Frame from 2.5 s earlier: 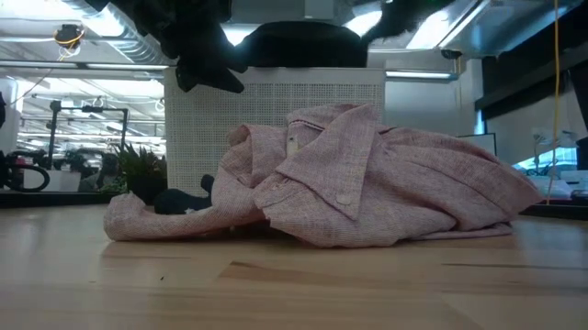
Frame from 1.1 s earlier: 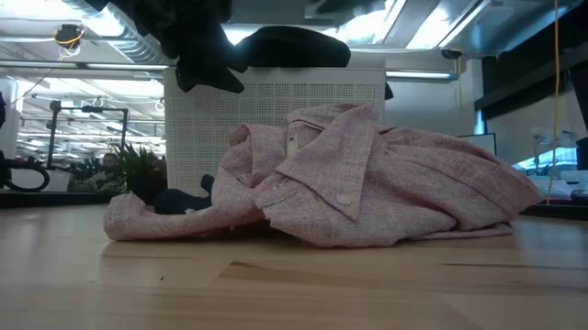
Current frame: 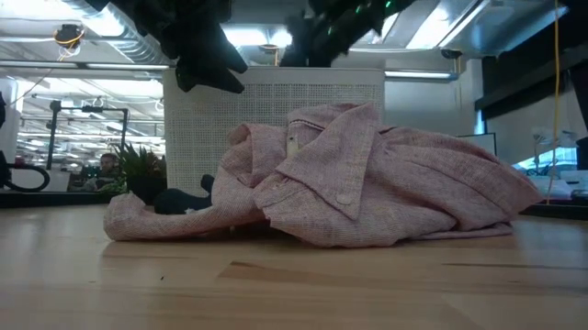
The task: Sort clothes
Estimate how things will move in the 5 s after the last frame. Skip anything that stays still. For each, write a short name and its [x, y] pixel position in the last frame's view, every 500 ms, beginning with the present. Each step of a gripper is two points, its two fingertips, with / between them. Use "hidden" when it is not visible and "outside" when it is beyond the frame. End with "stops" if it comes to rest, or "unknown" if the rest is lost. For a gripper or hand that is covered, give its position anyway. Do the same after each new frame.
pink collared shirt: [338, 183] [338, 183] [338, 183] [338, 183] [329, 186] [337, 140] [350, 80] [363, 21] [343, 22] [314, 38] [285, 54]
robot's left gripper: [242, 88]/[245, 72] [242, 88]/[245, 72] [242, 89]/[245, 72] [242, 88]/[245, 72] [242, 88]/[245, 72] [242, 88]/[245, 72] [236, 96]/[239, 81] [236, 96]/[239, 81] [236, 96]/[239, 81] [235, 97]/[237, 83] [226, 105]/[229, 90]
robot's right gripper: [269, 81]/[277, 92] outside outside/[357, 13] [386, 92]/[361, 101] [377, 215]/[351, 201] [371, 221]/[368, 218] [389, 117]/[386, 117] outside outside [307, 45]/[314, 47] outside

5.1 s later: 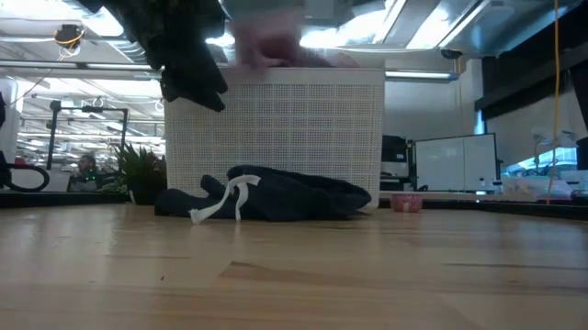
pink collared shirt: [279, 57] [274, 70] [274, 70] [275, 70] [276, 70] [277, 70] [276, 70] [274, 69] [273, 68] stops
dark shorts with white drawstring: [266, 196] [266, 196] [266, 197] [283, 149] [305, 89] [322, 45] [322, 63] [322, 81] hidden hidden hidden
robot's left gripper: [224, 107]/[227, 92] [223, 107]/[226, 92] [223, 107]/[226, 92] [224, 106]/[227, 92] [224, 106]/[227, 91] [224, 106]/[227, 92] [224, 106]/[227, 92] [224, 106]/[227, 92] [224, 106]/[227, 92] [223, 76]/[222, 60] [198, 43]/[196, 27]
robot's right gripper: outside [330, 92]/[322, 94] [301, 186]/[299, 173] [307, 224]/[306, 221] [359, 158]/[359, 157] outside outside [298, 129]/[299, 129] [309, 70]/[315, 76] outside/[352, 10] outside

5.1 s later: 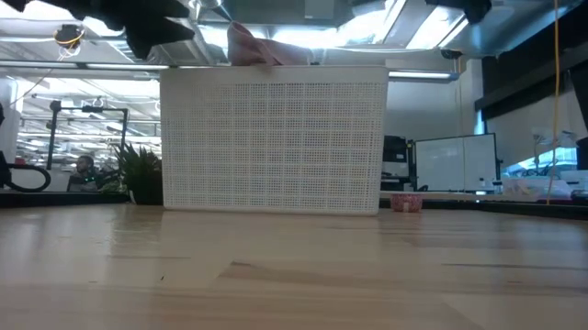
robot's left gripper: [195, 36]/[191, 19] [178, 39]/[174, 30] [159, 51]/[158, 50] [146, 48]/[146, 48] [145, 58]/[144, 58] [145, 51]/[144, 51] [143, 49]/[143, 49] [138, 51]/[138, 51] [139, 58]/[139, 58] stops
robot's right gripper: outside/[421, 0] [425, 25]/[422, 36] [427, 49]/[427, 50] [429, 49]/[429, 49] [421, 61]/[421, 61] [440, 71]/[440, 72] [443, 76]/[443, 76] [444, 77]/[444, 77] [444, 77]/[444, 77] [444, 78]/[444, 78] [444, 90]/[444, 90]

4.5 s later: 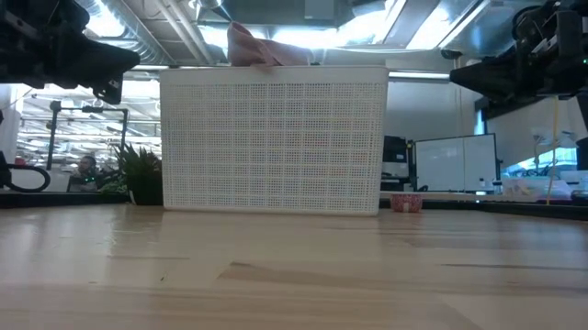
robot's right gripper: [444, 78]/[444, 78] [444, 90]/[444, 90] [449, 75]/[449, 75] [461, 74]/[461, 74] stops

